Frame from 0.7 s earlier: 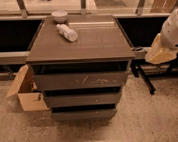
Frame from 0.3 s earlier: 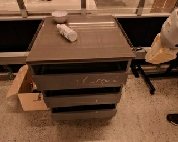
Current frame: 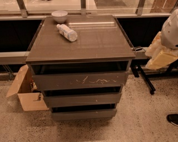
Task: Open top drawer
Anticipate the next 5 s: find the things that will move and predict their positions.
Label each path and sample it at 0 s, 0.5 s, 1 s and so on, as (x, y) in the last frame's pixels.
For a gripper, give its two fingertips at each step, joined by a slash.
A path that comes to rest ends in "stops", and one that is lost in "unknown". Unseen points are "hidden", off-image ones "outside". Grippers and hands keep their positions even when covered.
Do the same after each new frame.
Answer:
robot gripper with yellow fingers: (145, 54)/(147, 67) (132, 61)/(140, 95) (120, 70)/(131, 108) (113, 77)/(125, 112) (109, 73)/(122, 107) (104, 67)/(116, 99) (100, 68)/(111, 94) (98, 70)/(105, 91) (98, 73)/(102, 86) (98, 76)/(100, 82) (98, 77)/(101, 83)

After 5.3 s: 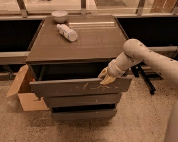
scratched gray drawer: (81, 81) (81, 81) (81, 81) (81, 82) (81, 84) (81, 88) (81, 90) stops
robot gripper with yellow fingers: (98, 77)/(101, 83) (98, 76)/(104, 90) (98, 72)/(111, 100) (98, 78)/(106, 99) (97, 84)/(100, 93) (98, 90)/(102, 97) (98, 93)/(101, 99) (98, 93)/(100, 99) (95, 89)/(105, 107) (96, 84)/(109, 109) (96, 80)/(114, 111)

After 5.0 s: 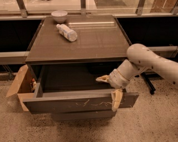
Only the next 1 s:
robot gripper with yellow fingers: (96, 80)/(114, 111) (100, 70)/(123, 105) (105, 56)/(133, 96)

